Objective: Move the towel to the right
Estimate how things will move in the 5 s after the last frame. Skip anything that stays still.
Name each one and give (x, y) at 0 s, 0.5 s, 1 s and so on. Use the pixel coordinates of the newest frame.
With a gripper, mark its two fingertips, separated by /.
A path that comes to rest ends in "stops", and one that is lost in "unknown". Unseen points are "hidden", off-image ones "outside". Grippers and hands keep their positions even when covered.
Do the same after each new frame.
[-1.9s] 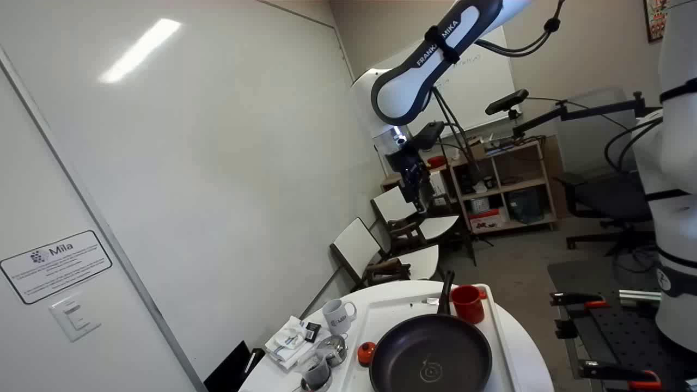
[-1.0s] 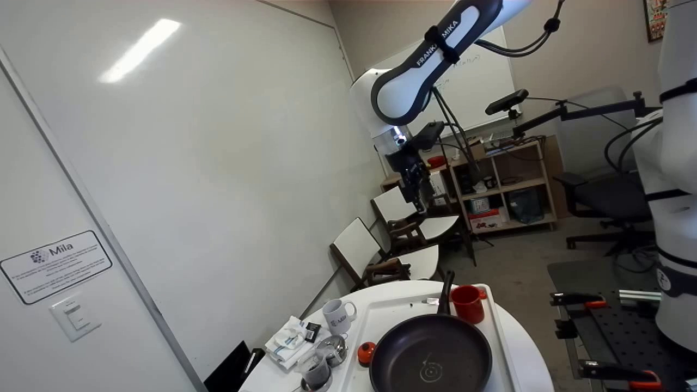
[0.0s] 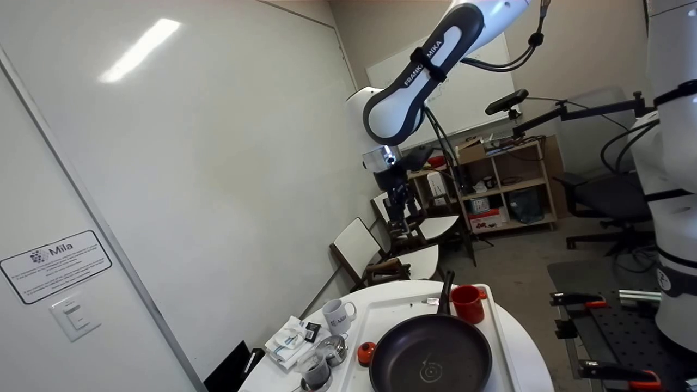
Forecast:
gripper: (415, 216)/(406, 232) (395, 252)/(388, 269) (383, 291)/(380, 312) (382, 340)/(383, 367) (371, 377)/outside (367, 386)/outside (370, 391)/outside outside outside outside outside

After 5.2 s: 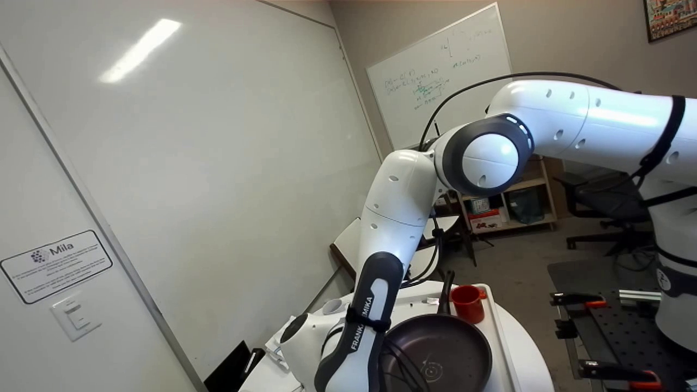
white towel with red stripes: hidden hidden hidden hidden hidden (355, 362) (381, 329) (394, 321) (407, 312) (408, 309) (407, 306)
gripper: outside outside outside outside outside (351, 346)/(349, 351) (386, 312)/(384, 316) (397, 312)/(395, 315) (409, 304)/(406, 306) (409, 295)/(406, 296) (407, 295)/(404, 296)

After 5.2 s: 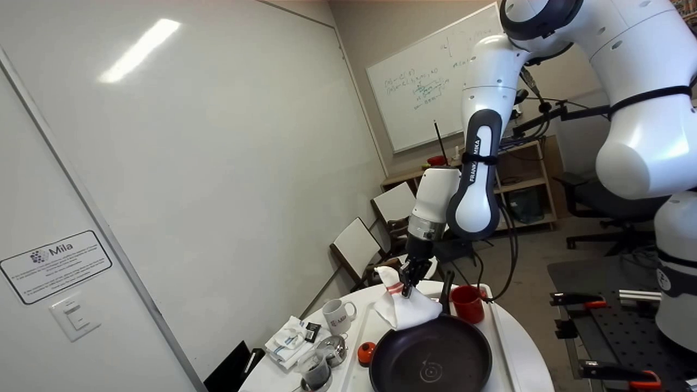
white towel with red stripes: (406, 305) (400, 292) (396, 284) (392, 285) (388, 292) (388, 296) (387, 299) (385, 311) (385, 314) stops
gripper: (407, 295)/(404, 297) (400, 284)/(397, 285) (397, 271)/(393, 273) (394, 275)/(391, 278) (387, 281)/(384, 284) (386, 286)/(383, 289) (385, 290)/(383, 293) (384, 300)/(381, 303) (385, 307)/(383, 311) (389, 310)/(387, 313) (393, 304)/(384, 315)

